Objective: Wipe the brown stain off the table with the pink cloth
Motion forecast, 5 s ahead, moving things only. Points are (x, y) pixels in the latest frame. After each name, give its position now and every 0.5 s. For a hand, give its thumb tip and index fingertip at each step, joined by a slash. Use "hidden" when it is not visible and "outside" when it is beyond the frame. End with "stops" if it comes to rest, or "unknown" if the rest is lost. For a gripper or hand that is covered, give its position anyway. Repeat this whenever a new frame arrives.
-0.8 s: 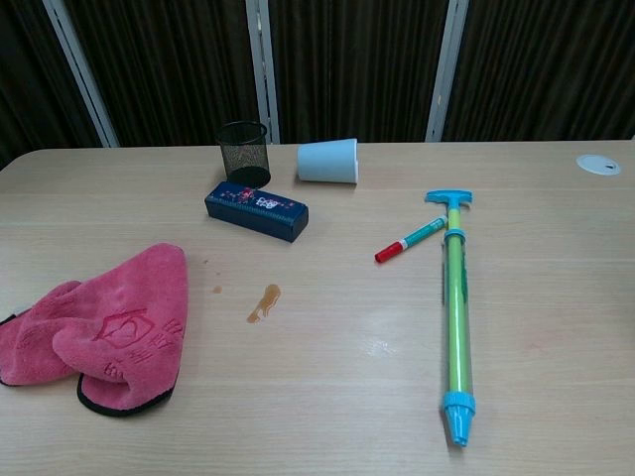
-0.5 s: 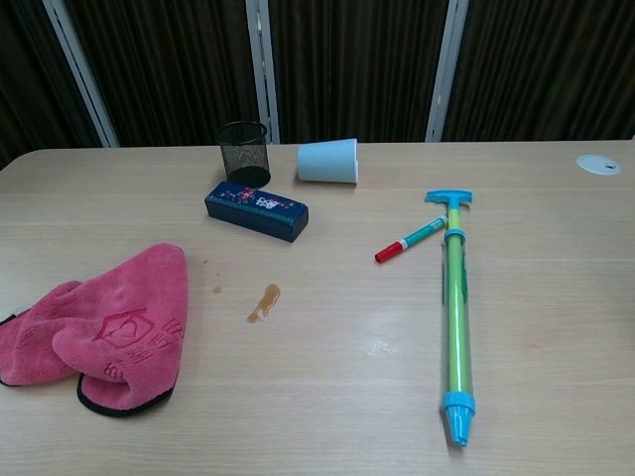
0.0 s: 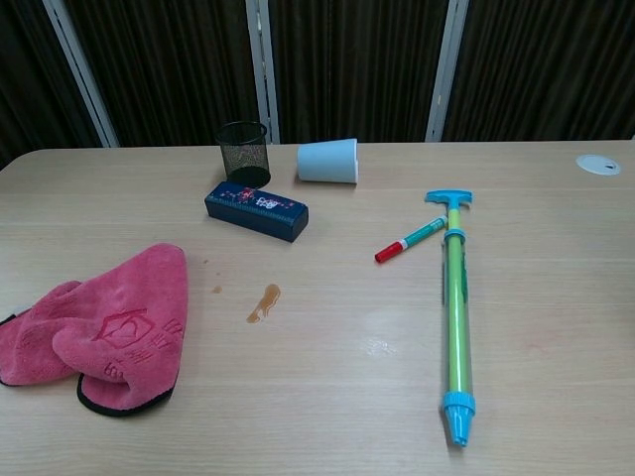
pink cloth with black trim: (107, 331) (107, 331) (107, 331) (107, 331) (107, 331) (125, 323) (164, 302) (212, 284) (281, 286) (243, 282) (157, 262)
five-fingered robot hand: outside outside (0, 332)/(18, 236) (27, 344)/(88, 248) (51, 343)/(118, 253) (103, 333)/(170, 256) (154, 298)/(185, 247) (211, 269)/(213, 240) (277, 276)/(279, 246) (232, 278)/(229, 251) (142, 255)/(139, 230)

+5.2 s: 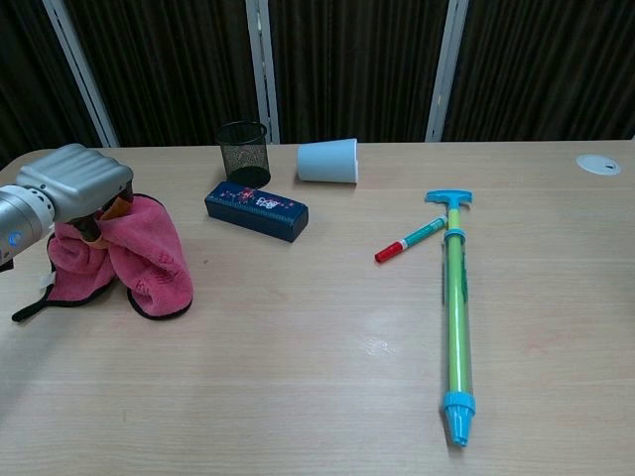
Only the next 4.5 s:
pink cloth with black trim: (120, 255) (211, 286) (285, 295) (263, 276) (146, 248) (58, 201) (51, 174) (33, 234) (64, 310) (72, 323)
five-fingered robot hand: (105, 246)/(102, 220) (209, 278)/(210, 252) (284, 285)/(285, 257) (253, 265)/(253, 238) (133, 237)/(130, 211) (41, 189)/(36, 161) (22, 159)/(10, 126) (3, 175)/(31, 145) outside outside

